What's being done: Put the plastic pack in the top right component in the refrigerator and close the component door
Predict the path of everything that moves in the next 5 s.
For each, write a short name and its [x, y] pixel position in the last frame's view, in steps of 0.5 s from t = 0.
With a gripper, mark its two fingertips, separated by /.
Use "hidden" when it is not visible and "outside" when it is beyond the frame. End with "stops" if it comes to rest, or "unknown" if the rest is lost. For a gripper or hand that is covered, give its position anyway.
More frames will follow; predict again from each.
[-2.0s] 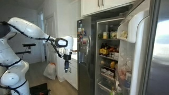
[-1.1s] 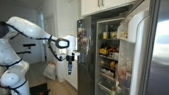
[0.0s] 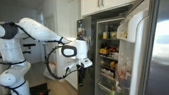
gripper: [82, 86]/[84, 78] outside/[85, 91] outside outside outside outside outside outside outside outside outside

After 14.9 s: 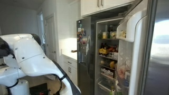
white and orange plastic pack: hidden hidden [78, 90] [78, 79] [80, 61] [83, 49] [89, 40] [100, 32] [109, 29] [116, 28] [120, 29]
gripper: outside outside [77, 94]/[78, 93] [78, 74]/[78, 73] [80, 57]/[80, 57] [83, 45]/[83, 45] [89, 36]/[89, 35] [99, 28]/[99, 28] [109, 25]/[109, 25] [116, 23]/[115, 23] [119, 24]/[119, 24]

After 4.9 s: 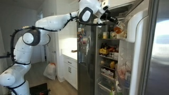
white and orange plastic pack: [119, 28] [122, 30] [125, 31] [125, 32] [125, 34] stops
gripper: [119, 24]/[118, 24] [124, 24]/[123, 24] [128, 26]/[127, 26] [130, 24]/[129, 24] [132, 23]/[125, 24] [125, 27]/[117, 26] [112, 28]/[106, 26] [96, 32]/[93, 30] [84, 34]/[82, 32] stops

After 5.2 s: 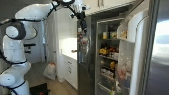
gripper: [86, 32]/[83, 31] [93, 26]/[89, 25] [103, 22]/[98, 22] [109, 19]/[103, 20] [112, 17]/[106, 18] [117, 13]/[110, 15] [120, 13]/[113, 16] [122, 14]/[116, 16] [122, 14]/[121, 15] [124, 15]/[124, 15] [125, 18]/[125, 18]

